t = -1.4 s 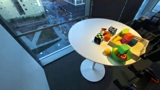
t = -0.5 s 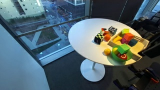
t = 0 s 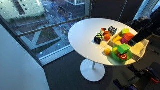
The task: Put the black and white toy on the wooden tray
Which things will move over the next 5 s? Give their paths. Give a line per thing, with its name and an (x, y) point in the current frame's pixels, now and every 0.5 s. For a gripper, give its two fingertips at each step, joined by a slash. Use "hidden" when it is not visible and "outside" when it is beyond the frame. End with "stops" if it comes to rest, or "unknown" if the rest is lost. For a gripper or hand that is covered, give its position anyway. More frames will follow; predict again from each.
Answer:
gripper: (141, 35)/(130, 43) (132, 31)/(121, 36) (125, 29)/(115, 33) (120, 29)/(111, 34) (119, 27)/(111, 32) (119, 27)/(111, 32) (119, 29)/(111, 34) (116, 31)/(108, 36) (112, 33)/(105, 37) (107, 35)/(100, 38) (103, 35)/(97, 39)

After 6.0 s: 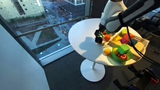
black checkered soft cube: (100, 38) (100, 38) (100, 38) (101, 37) (104, 34) (109, 31) (117, 33) (127, 37) (135, 40) (134, 42) (132, 44)
gripper: (102, 32)/(96, 36) (103, 34)/(97, 38) (102, 35)/(98, 38) (102, 35)/(100, 37) (105, 31)/(103, 32) (109, 28)/(108, 29) (117, 30)/(116, 31) (127, 34)/(126, 35) (136, 37)/(135, 38) (137, 37)/(134, 40) (139, 34)/(132, 39)

